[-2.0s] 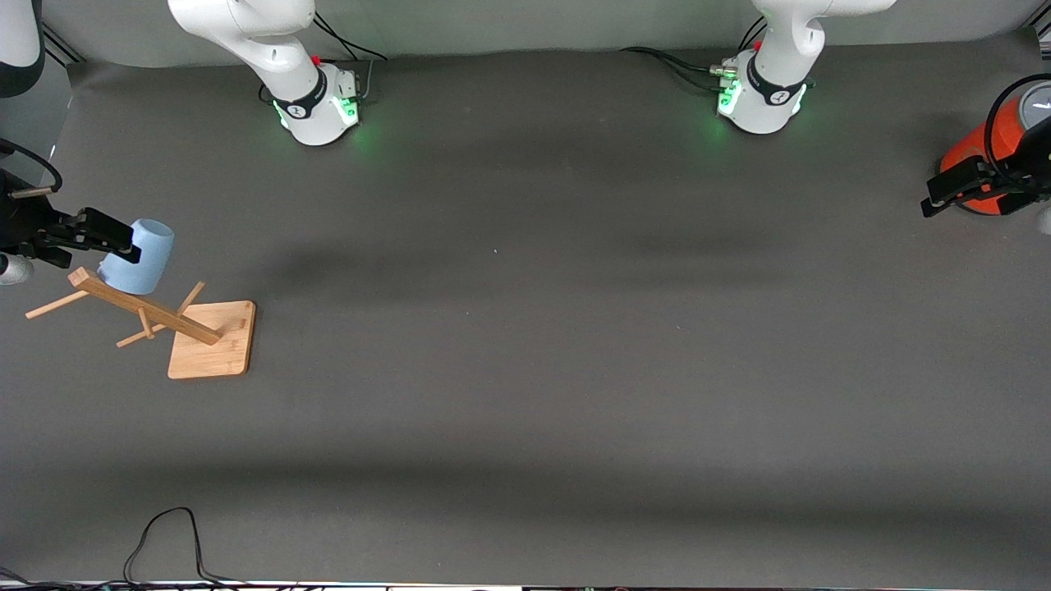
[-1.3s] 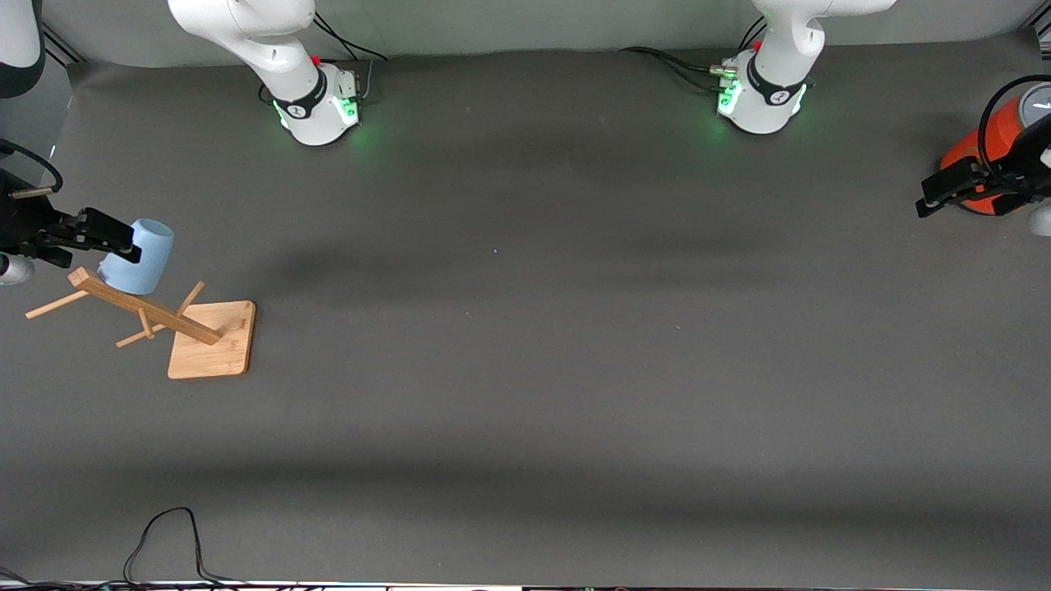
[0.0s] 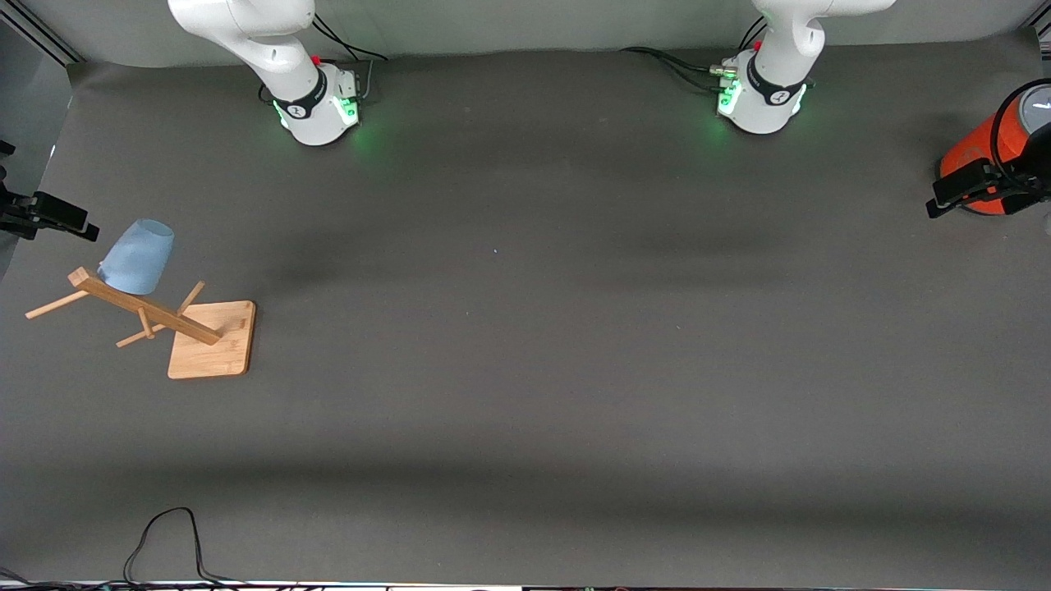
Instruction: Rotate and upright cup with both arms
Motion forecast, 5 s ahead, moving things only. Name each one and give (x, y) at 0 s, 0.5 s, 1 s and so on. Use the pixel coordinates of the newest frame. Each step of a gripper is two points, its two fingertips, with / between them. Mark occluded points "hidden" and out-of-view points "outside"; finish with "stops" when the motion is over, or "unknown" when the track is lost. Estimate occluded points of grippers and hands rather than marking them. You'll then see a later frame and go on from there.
light blue cup: (138, 256) (138, 256) (138, 256) (139, 256) (140, 256) (143, 255) (165, 232) (187, 209) (321, 194) (450, 205) (544, 231)
robot's right gripper: (37, 234)/(94, 236) (42, 225)/(89, 247) (66, 219)/(94, 260) (110, 241)/(134, 278) (127, 246)/(148, 283) (134, 250)/(152, 281) (144, 242)/(166, 271) (184, 204)/(204, 237) (306, 174)/(319, 213) (449, 191)/(453, 233) (537, 217)/(534, 254)

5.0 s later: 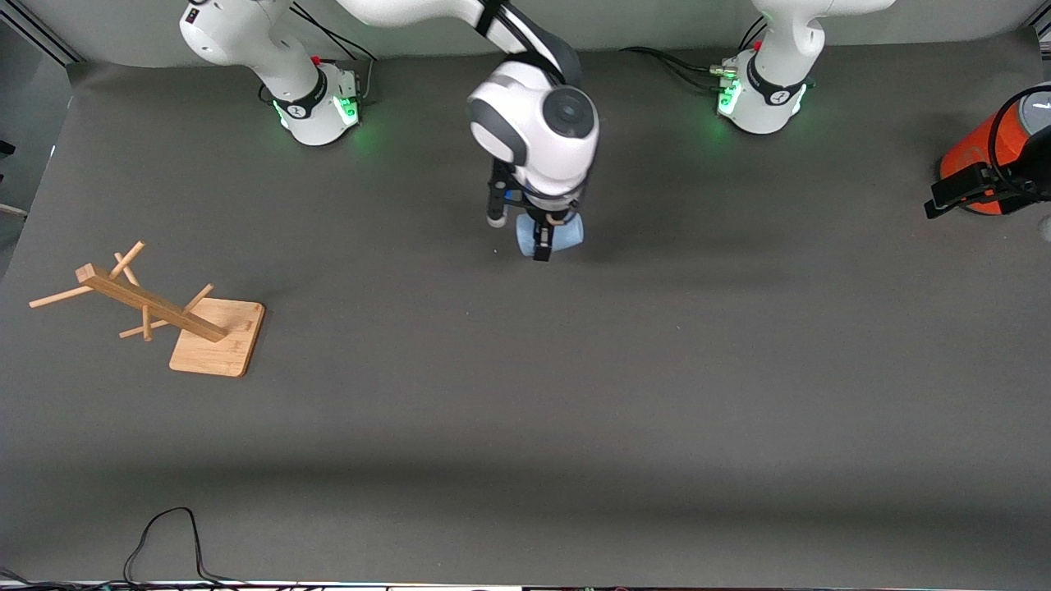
light blue cup: (550, 233) (563, 252) (565, 262) (565, 271) (563, 281) (563, 288) stops
robot's left gripper: (930, 212)/(1000, 208) (930, 212)/(999, 208) (928, 211)/(997, 207) (927, 210)/(996, 206) (906, 213)/(974, 210) (795, 234)/(860, 225) (679, 228)/(740, 212) (586, 234)/(632, 213) (544, 266)/(581, 241) (521, 280)/(558, 257) (534, 291)/(562, 273)
robot's right gripper: (540, 219)/(538, 255) (555, 242)/(549, 275) (556, 250)/(550, 282) (557, 251)/(551, 289) (535, 217)/(529, 262) (416, 171)/(432, 227) (290, 177)/(335, 221) (161, 216)/(218, 241) (102, 244)/(158, 259) (83, 247)/(136, 258) (90, 241)/(144, 251)

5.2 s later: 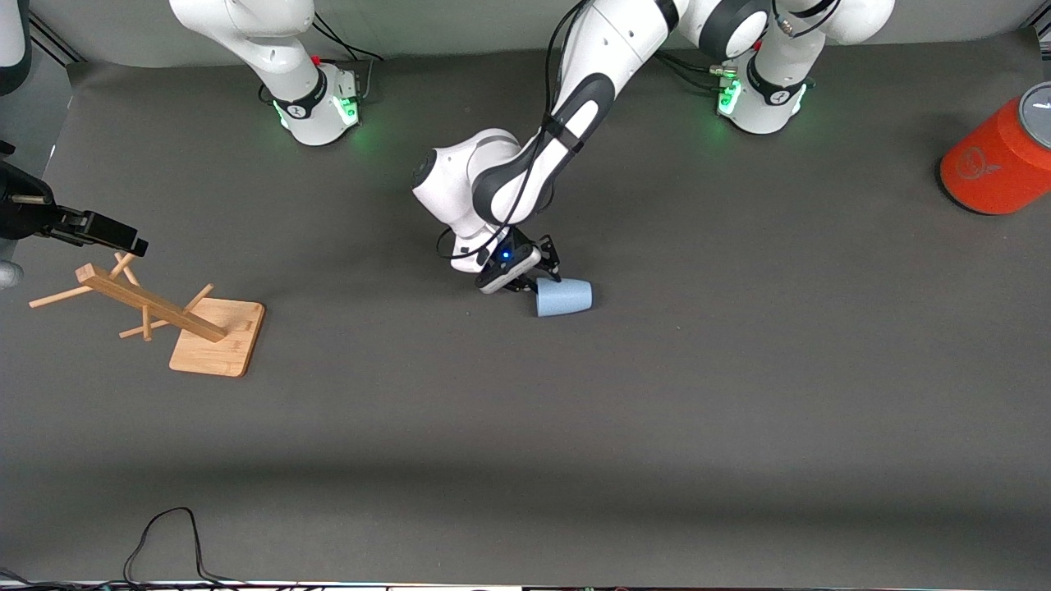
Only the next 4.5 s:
light blue cup: (563, 295) (549, 315) (559, 301) (553, 280) (546, 262) (557, 268) stops
robot's left gripper: (539, 291)/(558, 278) (551, 291)/(554, 289) (563, 274)/(566, 273) (565, 257)/(569, 257) (567, 254)/(570, 254) (573, 262)/(576, 262) (570, 264)/(583, 263) (572, 267)/(614, 267) (713, 284)/(775, 280) (886, 238)/(960, 239)

